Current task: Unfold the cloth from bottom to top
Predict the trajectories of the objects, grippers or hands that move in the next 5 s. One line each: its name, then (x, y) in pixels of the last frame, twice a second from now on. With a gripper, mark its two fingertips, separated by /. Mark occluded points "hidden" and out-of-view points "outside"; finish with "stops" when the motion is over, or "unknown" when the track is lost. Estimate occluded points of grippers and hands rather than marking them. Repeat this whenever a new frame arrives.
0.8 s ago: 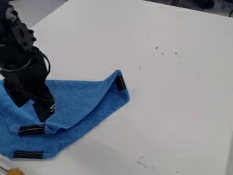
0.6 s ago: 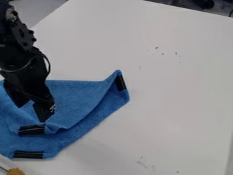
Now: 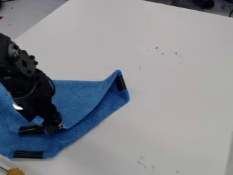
black robot gripper: (31, 121)/(53, 134) (40, 125)/(58, 136) (52, 131)/(58, 135) (50, 107)/(60, 108) (47, 104)/(56, 107) (35, 117)/(53, 128) (36, 124)/(53, 135) (42, 130)/(53, 135) (47, 135)/(54, 136) (53, 97)/(59, 98) (63, 70)/(68, 70)

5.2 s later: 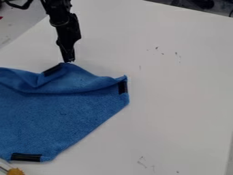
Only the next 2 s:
black robot gripper: (67, 62)/(71, 62) (77, 55)/(80, 59) (75, 53)/(80, 62) (74, 50)/(81, 64) (74, 50)/(81, 65)

